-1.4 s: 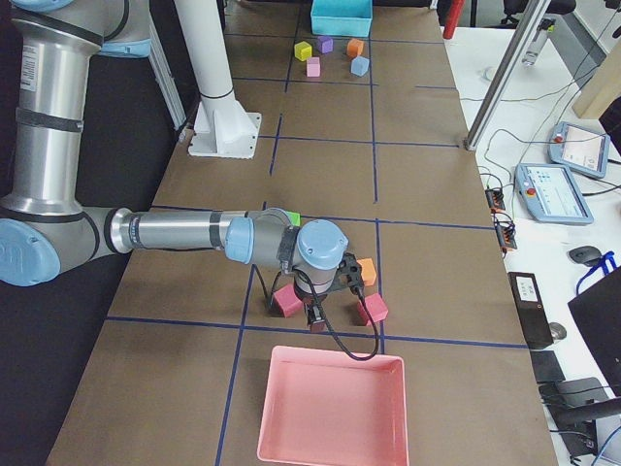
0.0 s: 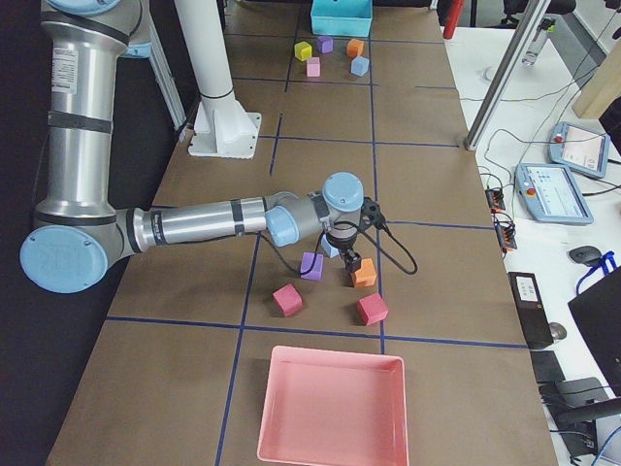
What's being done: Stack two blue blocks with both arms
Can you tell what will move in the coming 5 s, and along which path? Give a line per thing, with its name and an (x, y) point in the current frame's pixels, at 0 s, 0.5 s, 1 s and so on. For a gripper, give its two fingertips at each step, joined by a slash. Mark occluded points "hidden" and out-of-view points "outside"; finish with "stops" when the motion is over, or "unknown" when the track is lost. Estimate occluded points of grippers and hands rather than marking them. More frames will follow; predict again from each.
light blue block: (333, 243) (333, 243) (333, 243) (333, 243) (333, 241) (337, 230) (352, 182) (356, 152) (356, 131) stops
robot's right gripper: (335, 237)/(352, 261) (340, 216)/(353, 238) (335, 221)/(346, 242) (332, 228)/(343, 248) (327, 235)/(338, 254) (331, 231)/(338, 243) (350, 182)/(352, 195) (359, 138)/(358, 148) (355, 129)/(353, 137) (354, 125)/(353, 138) (370, 112)/(369, 128)

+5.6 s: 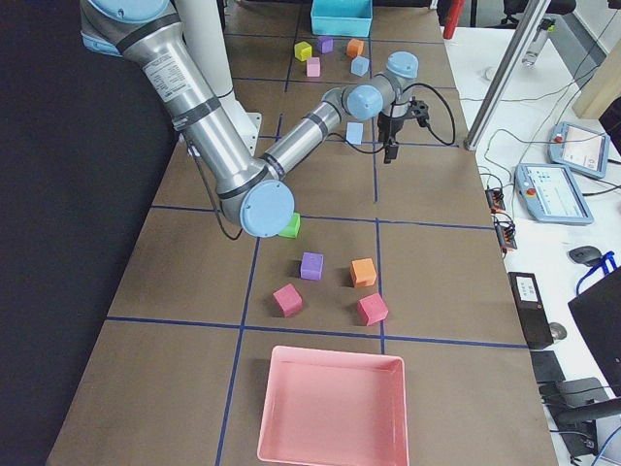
light blue block: (360, 66) (360, 66) (360, 66) (360, 66) (360, 66) (360, 66) (363, 69) (368, 72) (370, 78) (359, 100) (350, 119)
robot's left gripper: outside outside (373, 3)/(368, 11) (366, 39)/(356, 45) (363, 50)/(353, 56) (365, 56)/(357, 63) (364, 62)/(356, 69) (368, 67)/(363, 72) (375, 77)/(372, 83) (362, 101)/(361, 108) (350, 118)/(348, 126)
robot's right gripper: (380, 147)/(386, 167) (368, 206)/(382, 230) (331, 273)/(346, 304) (319, 283)/(332, 315) stops

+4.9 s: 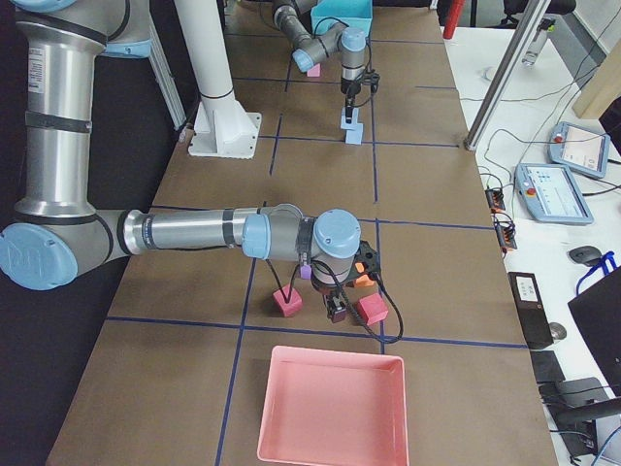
robot's left gripper: (350, 118)/(349, 125) (353, 117)/(352, 124) (357, 117)/(355, 125) (358, 119)/(356, 126) (358, 118)/(356, 126) (359, 114)/(356, 126) (364, 99)/(362, 112) (368, 58)/(361, 68) (363, 11)/(358, 19) outside outside

